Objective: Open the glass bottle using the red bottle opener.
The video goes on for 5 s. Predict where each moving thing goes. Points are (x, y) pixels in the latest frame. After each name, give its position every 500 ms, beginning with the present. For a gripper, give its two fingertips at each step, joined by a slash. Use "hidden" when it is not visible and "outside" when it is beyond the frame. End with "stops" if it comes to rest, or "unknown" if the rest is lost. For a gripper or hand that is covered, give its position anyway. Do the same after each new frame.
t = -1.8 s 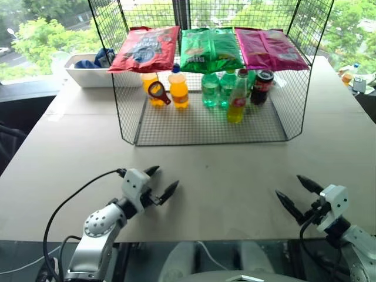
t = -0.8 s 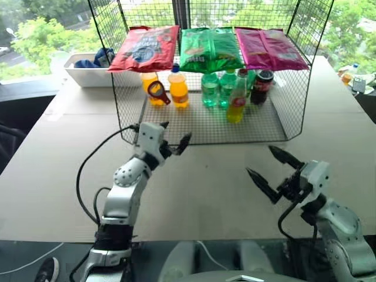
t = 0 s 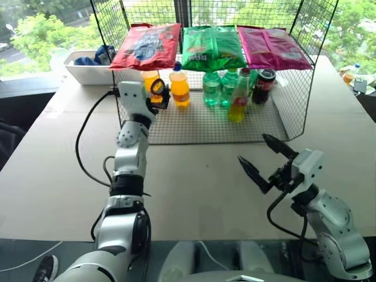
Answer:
red bottle opener: (160, 90) (159, 92) (162, 95) (163, 94) (184, 105) (211, 130) (231, 151) (232, 154) (262, 145) (310, 122) (317, 113)
metal bottle cap: (245, 71) (243, 71) (243, 71) (243, 71) (243, 71) (245, 70) (246, 70) (246, 70) (248, 70) (253, 69) (253, 69)
left gripper: (143, 86)/(167, 85) (154, 84)/(163, 84) (159, 85)/(163, 86) (159, 84)/(162, 86) (184, 95)/(186, 96) (214, 120)/(217, 123) (237, 142)/(240, 145) (234, 140)/(242, 145) (227, 123)/(241, 131) (227, 99)/(247, 110) (236, 93)/(258, 106)
right gripper: (237, 155)/(262, 134) (236, 157)/(260, 136) (236, 158)/(260, 137) (236, 159)/(260, 137) (235, 156)/(259, 135) (226, 166)/(246, 150) (223, 172)/(233, 165) (227, 173)/(232, 169) (252, 162)/(257, 159) (293, 136)/(296, 133) (297, 128)/(301, 126)

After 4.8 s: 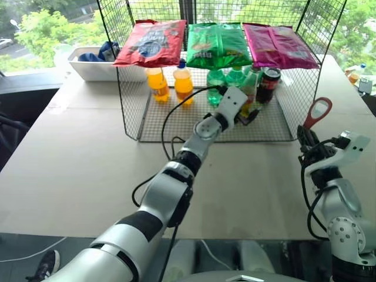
glass bottle of orange soda: (244, 96) (244, 96) (241, 95) (239, 94) (237, 92) (235, 92) (223, 94) (216, 97) (212, 101) (212, 101) (216, 105)
metal bottle cap: (255, 69) (251, 69) (247, 69) (243, 67) (242, 67) (240, 67) (227, 68) (218, 71) (213, 75) (214, 76) (218, 79)
left gripper: (238, 96)/(260, 109) (234, 89)/(254, 101) (232, 84)/(254, 94) (232, 84)/(249, 92) (232, 83)/(246, 90) (230, 83)/(244, 90) (218, 86)/(233, 92) (210, 90)/(225, 96) (203, 93)/(225, 99) (205, 95)/(226, 101) (211, 99)/(228, 105)

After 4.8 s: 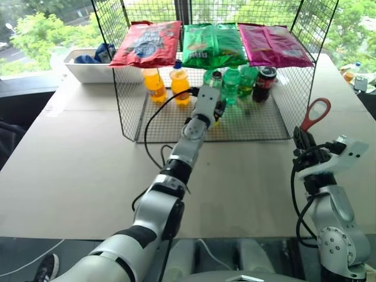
red bottle opener: (316, 114) (318, 109) (311, 108) (304, 108) (297, 108) (293, 106) (281, 108) (260, 117) (241, 124) (236, 125) (235, 123)
glass bottle of orange soda: (214, 101) (219, 112) (221, 133) (220, 143) (219, 144) (220, 144) stops
metal bottle cap: (217, 75) (221, 85) (225, 107) (224, 118) (223, 120) (223, 121) (223, 123) stops
left gripper: (209, 95)/(226, 100) (215, 105)/(232, 112) (220, 123)/(236, 136) (222, 122)/(239, 143) (223, 117)/(242, 140) (224, 118)/(241, 140) (225, 119)/(238, 134) stops
right gripper: (294, 129)/(298, 126) (296, 125)/(300, 123) (292, 124)/(297, 122) (287, 123)/(293, 121) (282, 123)/(287, 121) (278, 122)/(284, 120) (271, 123)/(277, 121) (261, 126)/(265, 123) (250, 128)/(253, 124) (244, 127)/(248, 123) (244, 124)/(247, 119)

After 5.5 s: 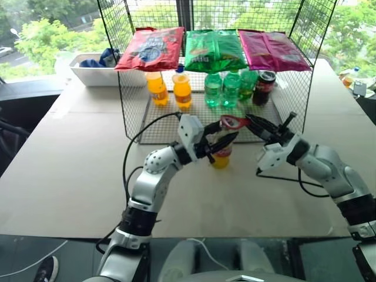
red bottle opener: (235, 122) (236, 121) (244, 108) (252, 105) (253, 113) (250, 116) (250, 114) (255, 108) (270, 104) (266, 133) (262, 160)
metal bottle cap: (226, 122) (227, 122) (229, 122) (229, 122) (229, 122) (201, 144) (132, 200) (120, 205) (126, 194) (120, 196) (118, 196)
left gripper: (227, 120)/(239, 131) (228, 120)/(240, 131) (229, 120)/(242, 132) (229, 120)/(242, 132) (229, 120)/(241, 132) (229, 120)/(242, 132) (229, 120)/(242, 134) (226, 124)/(243, 143) (221, 127)/(238, 149) (200, 132)/(215, 153) (175, 135)/(191, 153)
right gripper: (244, 120)/(246, 115) (246, 117)/(248, 111) (256, 102)/(258, 96) (264, 100)/(266, 94) (264, 110)/(266, 104) (261, 113)/(263, 107) (261, 111)/(263, 105) (266, 106)/(268, 101) (277, 110)/(281, 105) (265, 145)/(270, 142) (253, 171)/(266, 168)

